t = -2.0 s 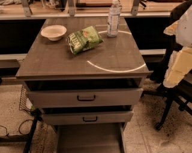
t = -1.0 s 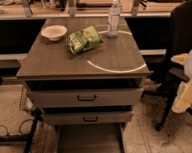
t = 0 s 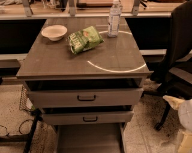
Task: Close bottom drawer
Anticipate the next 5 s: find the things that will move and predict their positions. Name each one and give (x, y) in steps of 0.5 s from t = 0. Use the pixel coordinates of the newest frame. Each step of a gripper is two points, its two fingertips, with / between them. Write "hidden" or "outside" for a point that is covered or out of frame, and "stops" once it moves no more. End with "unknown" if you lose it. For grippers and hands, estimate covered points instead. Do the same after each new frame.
white robot gripper with yellow fingers: (163, 97)/(178, 152) (158, 104)/(174, 152) (150, 111)/(166, 152) (142, 124)/(156, 152) (134, 134)/(146, 152) (131, 136)/(141, 152) (128, 138)/(136, 152) (129, 140)/(137, 152) (130, 147)/(137, 152) outside outside

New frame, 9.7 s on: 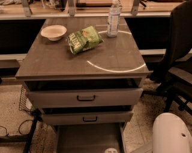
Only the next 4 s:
grey drawer with black handle: (90, 142) (90, 140) (90, 138) (90, 136) (90, 133) (90, 132) (90, 131) (90, 129) (89, 128)
white robot gripper with yellow fingers: outside outside outside (102, 149)/(104, 151) (102, 144)/(104, 146) (102, 140)/(105, 143) (102, 137)/(104, 140) (101, 134)/(103, 137) (100, 131)/(102, 133)

